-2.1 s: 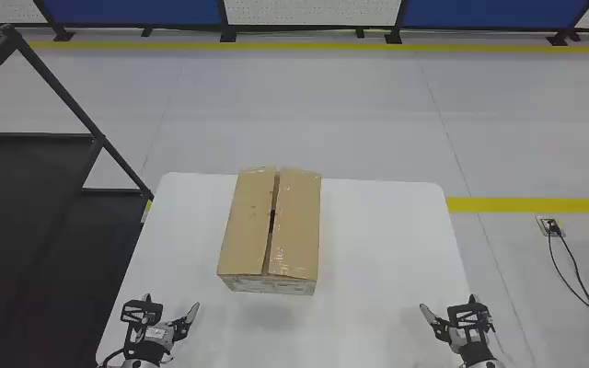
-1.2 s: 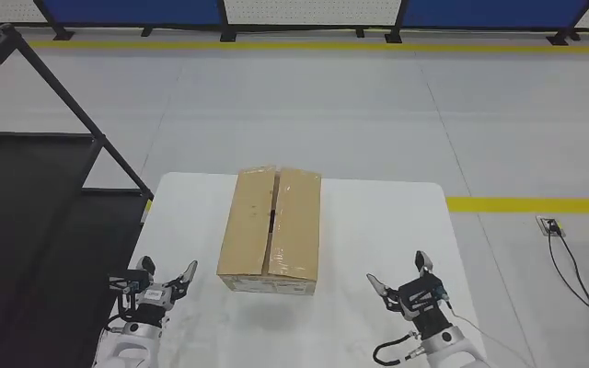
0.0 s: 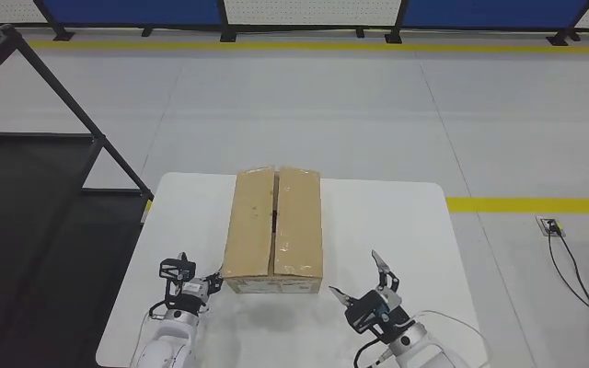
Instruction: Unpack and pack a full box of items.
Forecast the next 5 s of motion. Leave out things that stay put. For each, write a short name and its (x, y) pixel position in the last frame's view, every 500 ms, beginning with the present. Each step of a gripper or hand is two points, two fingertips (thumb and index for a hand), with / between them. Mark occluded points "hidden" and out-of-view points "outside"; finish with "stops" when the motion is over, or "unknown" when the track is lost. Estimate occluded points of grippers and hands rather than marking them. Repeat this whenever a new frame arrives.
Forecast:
brown cardboard box: (274, 231) (284, 232) (287, 233) (288, 232) (292, 230) (296, 227) stops
robot's left gripper: (179, 255)/(231, 263) (201, 257)/(251, 271) (198, 262)/(247, 278) (227, 262)/(272, 289) (254, 265)/(296, 300) (279, 265)/(318, 307) (210, 252)/(261, 280) (170, 252)/(224, 270) (163, 213)/(212, 214) (181, 189)/(227, 195) (199, 190)/(242, 204)
robot's right gripper: (328, 291)/(377, 250) (324, 298)/(368, 253) (326, 297)/(369, 252) (330, 297)/(374, 253) (335, 300)/(381, 257) (346, 298)/(396, 259) (346, 292)/(395, 251) (349, 286)/(400, 247) (356, 290)/(409, 252) (376, 306)/(435, 272) (372, 316)/(421, 274)

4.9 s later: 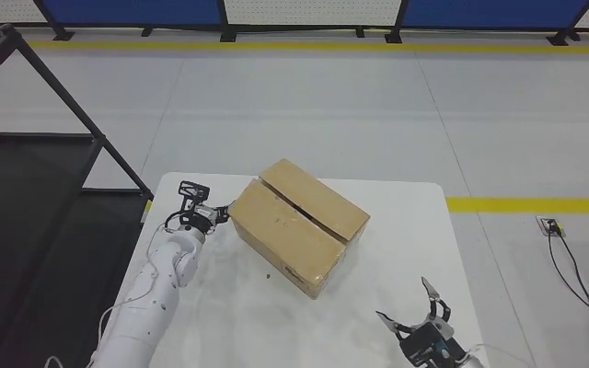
brown cardboard box: (297, 226) (304, 231) (309, 236) (312, 239) (313, 240) (315, 242) (314, 249) (313, 256) (312, 262) stops
robot's left gripper: (197, 190)/(241, 202) (207, 195)/(248, 211) (211, 206)/(252, 226) (211, 215)/(253, 236) (211, 220)/(254, 243) (205, 224)/(248, 246) (199, 222)/(242, 241) (197, 221)/(240, 238) (191, 227)/(234, 244) (198, 232)/(240, 252) (194, 230)/(238, 249)
robot's right gripper: (374, 316)/(427, 276) (369, 320)/(414, 273) (360, 310)/(392, 262) (366, 284)/(395, 246) (373, 268)/(394, 244) (374, 244)/(385, 236) (366, 246)/(368, 244) (359, 263)/(359, 263) (365, 276)/(365, 276) (391, 294)/(386, 265) outside/(373, 320)

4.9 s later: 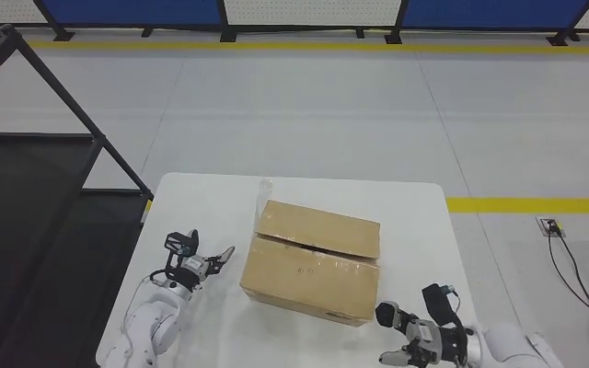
robot's left gripper: (192, 231)/(236, 249) (198, 228)/(242, 246) (198, 229)/(242, 247) (213, 208)/(255, 231) (213, 199)/(257, 219) (213, 211)/(254, 233) (208, 216)/(250, 237) (221, 208)/(262, 232) (234, 206)/(255, 218) (228, 206)/(229, 206) (209, 205)/(210, 205)
robot's right gripper: (383, 364)/(378, 308) outside/(363, 327) (368, 353)/(366, 306) (386, 353)/(381, 304) (391, 355)/(388, 305) (390, 354)/(387, 304) (390, 355)/(387, 305) (391, 356)/(387, 306) (393, 362)/(389, 309) (395, 364)/(390, 311) (408, 323)/(405, 282)

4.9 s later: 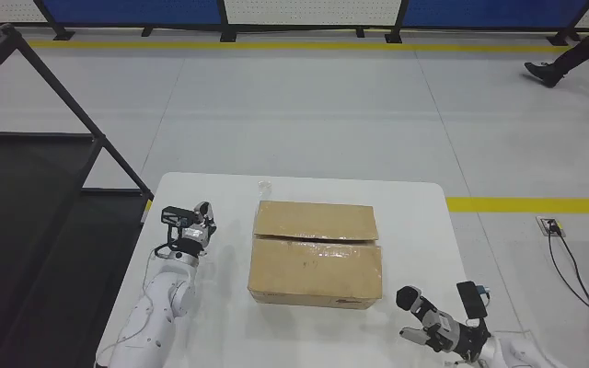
brown cardboard box: (315, 256) (315, 256) (315, 256) (315, 256) (315, 256) (315, 256) (315, 256) (315, 256) (315, 259) (315, 265) (315, 271)
robot's left gripper: (209, 203)/(209, 203) (205, 223)/(205, 223) (207, 207)/(209, 208) (184, 199)/(228, 212) (207, 188)/(242, 221) (213, 190)/(244, 225) (197, 186)/(238, 215) (184, 194)/(230, 222) (206, 207)/(246, 254) (230, 249)/(250, 310) (233, 251)/(256, 306)
robot's right gripper: (404, 337)/(400, 291) (399, 281)/(395, 255) (397, 284)/(392, 256) (414, 304)/(410, 271) (423, 309)/(420, 278) (425, 307)/(422, 279) (402, 283)/(397, 260) (383, 277)/(371, 252) (388, 341)/(369, 295) (387, 355)/(372, 310) (386, 331)/(366, 294)

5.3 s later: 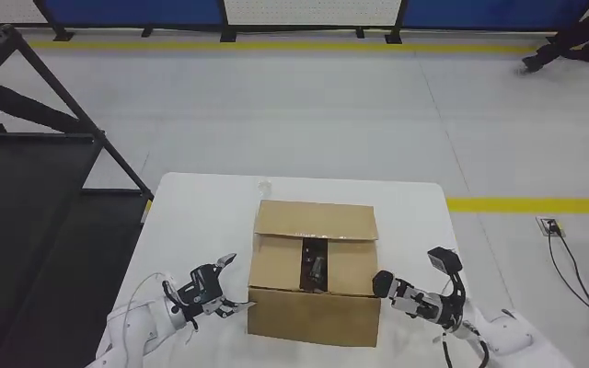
brown cardboard box: (315, 271) (315, 272) (315, 271) (315, 256) (315, 253) (315, 255) (314, 264) stops
passer-by's hand: outside outside outside outside outside outside outside (564, 26)/(561, 36) (506, 47)/(511, 52) (413, 43)/(418, 48) (327, 38)/(332, 44)
robot's left gripper: (232, 250)/(256, 305) (233, 251)/(258, 306) (234, 252)/(258, 307) (235, 252)/(260, 306) (235, 252)/(260, 306) (236, 253)/(261, 306) (235, 254)/(262, 308) (233, 251)/(261, 304) (176, 232)/(221, 266) (173, 235)/(218, 262) (177, 239)/(220, 266)
robot's right gripper: (397, 304)/(374, 279) (381, 259)/(365, 257) (360, 224)/(353, 234) (343, 174)/(347, 190) (339, 166)/(349, 183) (339, 161)/(348, 185) (335, 162)/(349, 187) (334, 157)/(346, 182) (306, 202)/(317, 211) (283, 224)/(303, 232) (286, 212)/(292, 225)

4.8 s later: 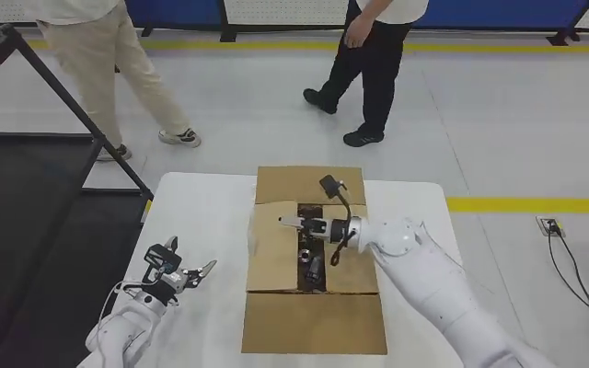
brown cardboard box: (312, 260) (312, 260) (312, 260) (311, 260) (307, 259) (304, 259) stops
passer-by's hand: (345, 41)/(350, 47) (300, 33)/(305, 39) (237, 29)/(242, 36) (171, 29)/(178, 36) (144, 24)/(151, 31) (117, 19)/(125, 26) (81, 22)/(88, 29) (62, 19)/(70, 26) (41, 13)/(40, 20) (29, 13)/(18, 16) outside
robot's left gripper: (172, 237)/(217, 263) (181, 234)/(225, 261) (182, 223)/(227, 245) (149, 233)/(204, 256) (148, 252)/(207, 293) (163, 241)/(219, 276) (158, 241)/(213, 273) (164, 243)/(215, 273) (170, 240)/(219, 270) (175, 240)/(221, 270) (180, 239)/(225, 269)
robot's right gripper: (281, 219)/(294, 229) (286, 209)/(288, 223) (273, 206)/(270, 221) (240, 208)/(247, 217) (221, 218)/(232, 226) (217, 219)/(228, 229) (240, 210)/(241, 217) (295, 197)/(285, 197) (360, 203)/(356, 201) (368, 216)/(374, 220) (364, 220)/(370, 221)

